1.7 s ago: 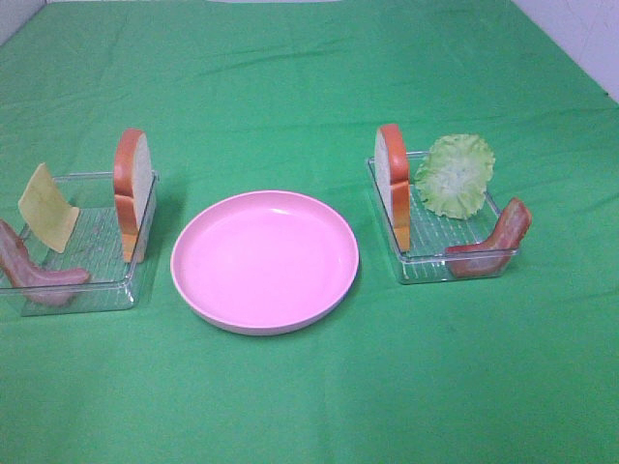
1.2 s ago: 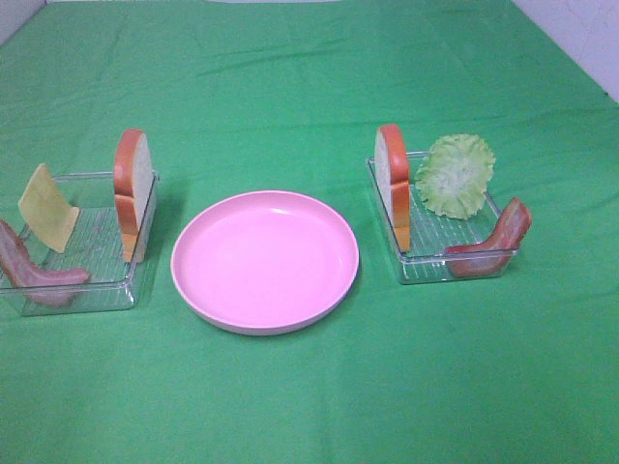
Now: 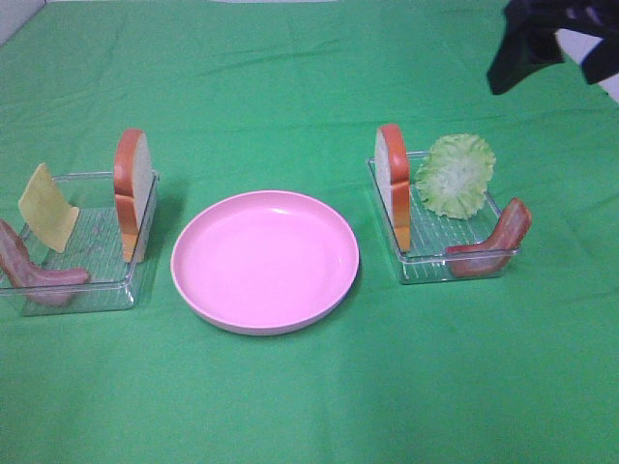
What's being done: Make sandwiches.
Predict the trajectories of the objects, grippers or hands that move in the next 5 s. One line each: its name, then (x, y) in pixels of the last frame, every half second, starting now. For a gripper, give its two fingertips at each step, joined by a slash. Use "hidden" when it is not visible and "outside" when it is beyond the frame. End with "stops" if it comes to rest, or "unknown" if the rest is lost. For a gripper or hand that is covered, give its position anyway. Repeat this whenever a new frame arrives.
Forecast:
bread slice: (393, 187) (393, 187) (393, 187) (393, 187) (393, 187) (393, 189) (395, 190) (396, 181) (392, 140) (344, 93) (275, 110)
black robot gripper: (494, 93)/(589, 82) (391, 107)/(475, 95) (371, 115)/(453, 103) (357, 149)/(434, 141) (352, 175)/(420, 169) (365, 179)/(407, 173) (378, 179)/(408, 170) (383, 168)/(413, 157) (382, 126)/(413, 112) (338, 74)/(373, 61) (272, 88)/(309, 76)

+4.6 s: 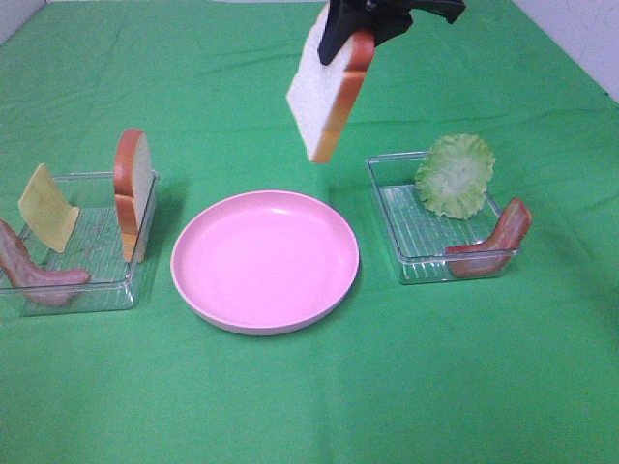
bread slice: (329, 85) (262, 116) (240, 184) (233, 214) (239, 219) (246, 241) (263, 244) (267, 249) (274, 261) stops
black robot gripper: (324, 64)/(360, 52) (259, 95)/(296, 82) (236, 163)/(271, 150) (229, 194)/(263, 180) (235, 202)/(268, 187) (240, 227)/(279, 211) (249, 233)/(312, 215) (269, 206)/(320, 198) (275, 167)/(330, 157) (347, 142)/(409, 135) (419, 116)/(488, 112)

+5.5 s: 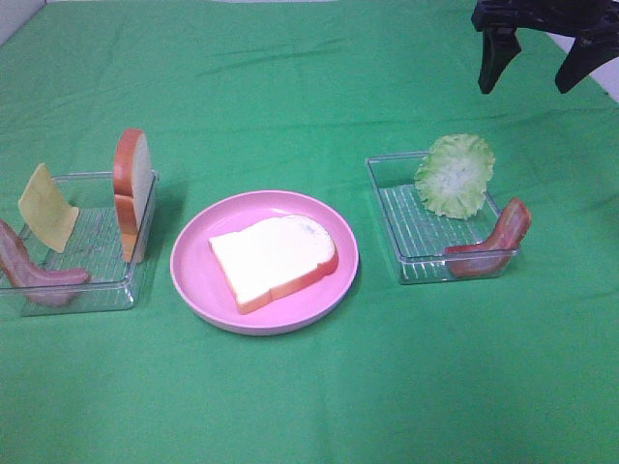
green lettuce leaf: (455, 176) (455, 176) (455, 176) (454, 176) (453, 177) (454, 177) (463, 168) (469, 130) (404, 109) (309, 109) (215, 211)
black robot gripper: (486, 93)/(562, 92) (469, 121)/(541, 120) (455, 147)/(523, 146) (452, 163)/(509, 161) (463, 164)/(494, 161) (474, 165)/(486, 161) (481, 155)/(491, 150) (480, 113)/(490, 108) (415, 91)/(426, 85) (321, 91)/(332, 84) (222, 193)/(234, 185)

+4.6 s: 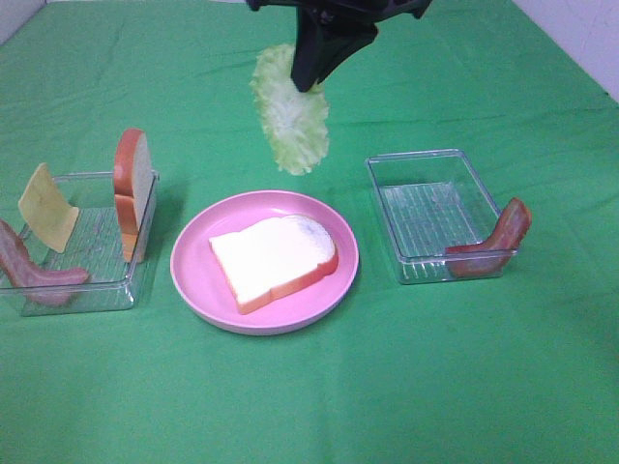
green lettuce leaf: (290, 109) (196, 236) (225, 252) (251, 241) (255, 239) (259, 239) (267, 244) stops
black robot gripper: (302, 91)/(313, 84) (202, 218)/(214, 210) (231, 237)/(239, 227) (262, 221)/(269, 211) (267, 218)/(274, 207) (266, 219)/(280, 205) (256, 232)/(309, 180) (330, 169)/(393, 128) (408, 122)/(480, 97) (460, 114)/(537, 101) (472, 137)/(550, 125)

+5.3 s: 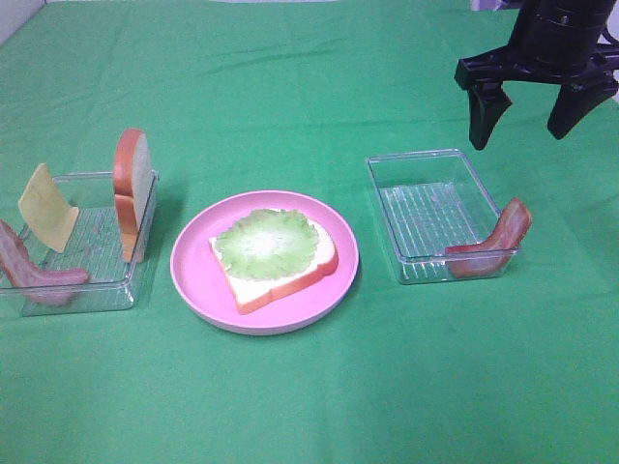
bacon strip: (494, 246) (494, 246) (494, 246) (494, 246) (494, 246) (494, 246) (493, 246) (490, 245) (494, 221) (482, 179) (404, 171)
black robot gripper: (479, 149)/(557, 138) (498, 191)/(580, 179) (490, 196)/(571, 185) (481, 219)/(556, 209) (475, 232)/(544, 222) (488, 231)/(533, 224) (505, 232)/(522, 227) (508, 228)/(516, 223) (503, 203)/(512, 198) (485, 162)/(494, 158) (408, 156)/(417, 152)

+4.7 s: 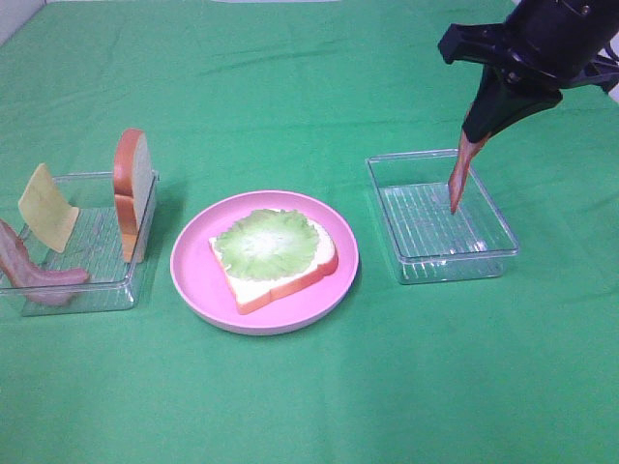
bacon strip: (463, 160) (353, 180) (286, 188) (238, 204) (235, 225) (255, 241) (268, 247) (272, 249) stops
black robot gripper: (468, 142)/(477, 138) (356, 168)/(365, 164) (281, 174)/(289, 170) (233, 193)/(242, 189) (238, 215)/(247, 210) (271, 231)/(280, 224) (294, 239)/(302, 231) (293, 241)/(320, 220) (291, 233)/(351, 193) (315, 205)/(382, 167) (342, 184)/(414, 148)

